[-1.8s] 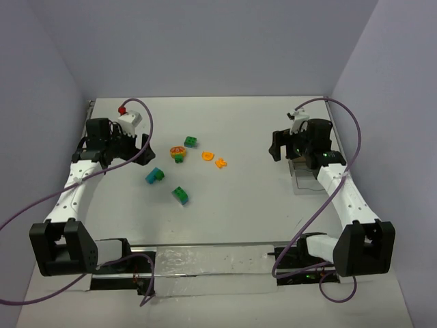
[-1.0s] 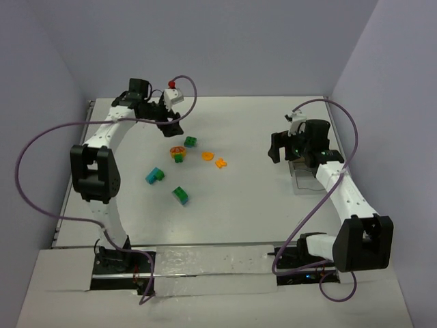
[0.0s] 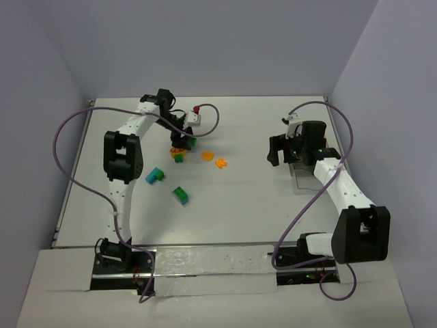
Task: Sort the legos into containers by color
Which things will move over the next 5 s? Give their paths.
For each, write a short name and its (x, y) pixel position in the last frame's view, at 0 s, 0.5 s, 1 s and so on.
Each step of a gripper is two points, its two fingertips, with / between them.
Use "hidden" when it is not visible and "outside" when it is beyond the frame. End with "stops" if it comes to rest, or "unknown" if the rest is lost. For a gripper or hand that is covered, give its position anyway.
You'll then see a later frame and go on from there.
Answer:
green square lego brick: (190, 141) (191, 141) (194, 137) (204, 124) (209, 122) (213, 128) (214, 130) (214, 131) (209, 114) (212, 118) (212, 121)
small teal lego brick: (190, 145) (190, 145) (194, 142) (205, 131) (212, 128) (215, 135) (215, 137) (214, 138) (272, 152) (316, 169) (321, 179)
robot's left gripper: (193, 136)/(191, 150) (192, 139)/(192, 146) (195, 137)/(195, 142) (204, 113)/(205, 116) (209, 117)/(207, 120) (213, 123)/(211, 126) (214, 125)/(212, 127) (213, 126)/(211, 128) (202, 109)/(202, 110) (213, 116)/(216, 118) (211, 117)/(215, 119)
robot's right gripper: (268, 158)/(287, 152) (268, 159)/(287, 153) (265, 150)/(284, 145) (239, 136)/(251, 130) (222, 134)/(230, 125) (214, 139)/(220, 131) (214, 137)/(217, 133) (215, 139)/(217, 135) (259, 150)/(264, 148) (317, 168)/(326, 168) (318, 180)/(326, 180)

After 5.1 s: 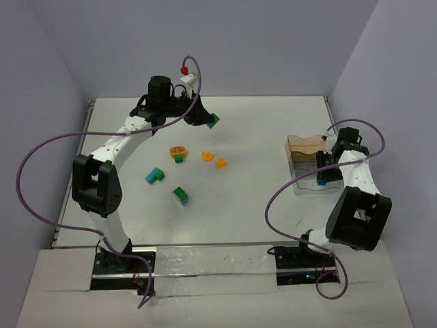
green square lego brick: (212, 121) (216, 129) (218, 137) (217, 144) (219, 147) (220, 150) (229, 148) (274, 139) (299, 142) (304, 147) (305, 149)
robot's left gripper: (211, 117)/(215, 119) (215, 122)/(217, 125) (219, 132)/(218, 133) (219, 142)/(217, 141) (221, 142)/(220, 144) (223, 145)/(221, 147) (223, 146)/(221, 148) (211, 120)/(221, 131) (178, 124)/(197, 132) (175, 127)/(194, 136) (167, 136)/(186, 140)
robot's right gripper: (318, 181)/(327, 181) (305, 162)/(327, 160) (242, 139)/(255, 130) (228, 144)/(235, 136) (224, 145)/(229, 141) (219, 149)/(223, 145) (221, 148)/(223, 146) (256, 132)/(261, 131) (299, 141)/(307, 141) (301, 139)/(311, 139) (295, 134)/(315, 135)

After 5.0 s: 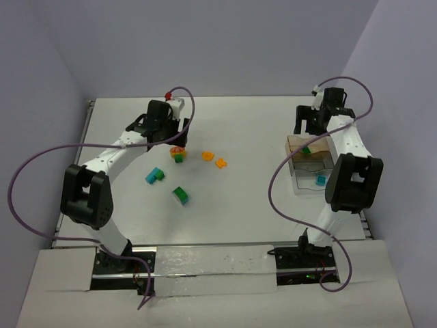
yellow-orange oval printed lego: (178, 151) (178, 151) (178, 151) (178, 151) (178, 151) (184, 148) (205, 154) (213, 159) (216, 163) (216, 162) (237, 133)
small green lego brick: (179, 159) (179, 159) (179, 159) (179, 158) (179, 158) (184, 156) (202, 160) (209, 166) (212, 170) (214, 169) (233, 140)
robot's left gripper: (167, 136)/(187, 141) (167, 139)/(186, 144) (176, 135)/(185, 149) (176, 147)/(181, 161) (175, 149)/(179, 159) (178, 150)/(183, 160) (203, 144)/(203, 159) (210, 157)/(207, 172) (213, 159)/(210, 174) (213, 157)/(210, 174) (187, 123)/(195, 138)
robot's right gripper: (294, 132)/(315, 134) (279, 126)/(300, 125) (274, 129)/(295, 127) (273, 132)/(293, 130) (262, 134)/(281, 131) (246, 133)/(262, 135) (227, 140)/(237, 143) (218, 154)/(226, 157) (212, 159)/(218, 163) (213, 161)/(216, 164) (239, 132)/(241, 134)

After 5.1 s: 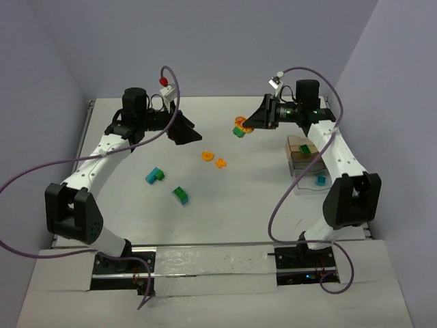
yellow-orange oval printed lego: (244, 124) (237, 124) (231, 128) (229, 129) (266, 113) (305, 139) (319, 162) (319, 162) (306, 164) stops
small green lego brick: (238, 132) (231, 131) (225, 136) (222, 141) (221, 147) (218, 147) (216, 143) (216, 143) (216, 143) (215, 139) (215, 137)
robot's left gripper: (194, 126)/(202, 136) (212, 127)/(212, 127) (221, 133)/(219, 134) (224, 138)/(222, 138) (222, 145)/(221, 146) (216, 142)/(219, 144) (215, 139)/(218, 141) (214, 139)/(217, 142) (216, 139)/(219, 141) (217, 140)/(216, 139) (215, 137)/(215, 134)
robot's right gripper: (243, 125)/(246, 125) (236, 125)/(239, 124) (230, 128)/(232, 127) (226, 131)/(228, 130) (265, 113)/(267, 114) (307, 146)/(314, 146) (315, 163)/(323, 162) (314, 163)/(323, 162) (301, 141)/(321, 138) (244, 141)/(258, 129) (224, 143)/(236, 127)

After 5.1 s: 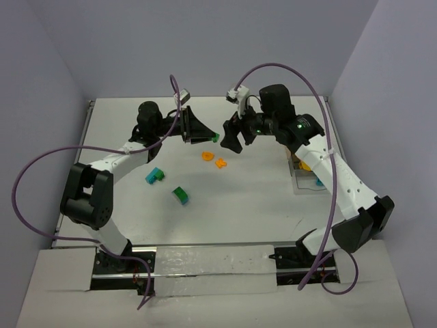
small green lego brick: (215, 137) (215, 140) (215, 140) hidden hidden (259, 135) hidden (298, 145) (297, 149) stops
robot's left gripper: (215, 137)/(216, 134) (216, 139)/(217, 136) (217, 139)/(217, 135) (217, 138)/(217, 134) (215, 141)/(216, 132) (190, 126)/(199, 121) (187, 130)/(200, 131) (186, 130)/(200, 132) (184, 132)/(198, 135) (175, 166)/(175, 185) (174, 183)/(164, 201)
robot's right gripper: (221, 144)/(232, 128) (215, 143)/(224, 131) (214, 141)/(221, 131) (212, 143)/(218, 135) (216, 141)/(220, 136) (286, 147)/(291, 145) (298, 149)/(303, 148) (296, 144)/(301, 143) (290, 143)/(304, 141) (276, 135)/(294, 128) (273, 145)/(290, 139)

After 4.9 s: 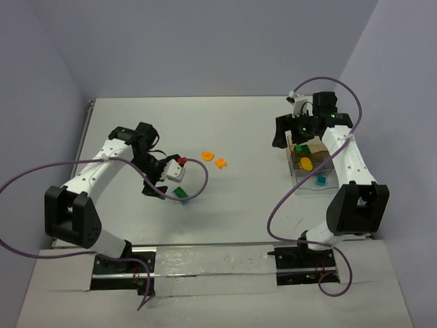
green rectangular lego brick: (180, 194) (180, 194) (180, 194) (180, 194) (185, 186) (203, 155) (210, 146) (215, 151) (216, 151) (214, 148) (212, 144)
teal oval printed lego: (181, 198) (181, 198) (181, 198) (181, 198) (186, 190) (207, 161) (215, 153) (220, 159) (222, 159) (258, 164) (295, 169)
robot's left gripper: (173, 179)/(165, 199) (181, 180)/(171, 197) (187, 184)/(177, 199) (184, 190)/(178, 198) (184, 188)/(180, 195) (202, 150)/(203, 155) (209, 143)/(210, 146) (214, 149)/(214, 152) (214, 147)/(214, 150) (206, 137)/(207, 140) (209, 139)/(212, 143)
robot's right gripper: (273, 144)/(291, 138) (273, 145)/(290, 140) (273, 147)/(290, 142) (273, 147)/(290, 142) (270, 147)/(287, 143) (247, 155)/(259, 145) (229, 166)/(235, 152) (221, 160)/(224, 151) (223, 159)/(224, 155) (266, 161)/(271, 158) (318, 167)/(326, 166)

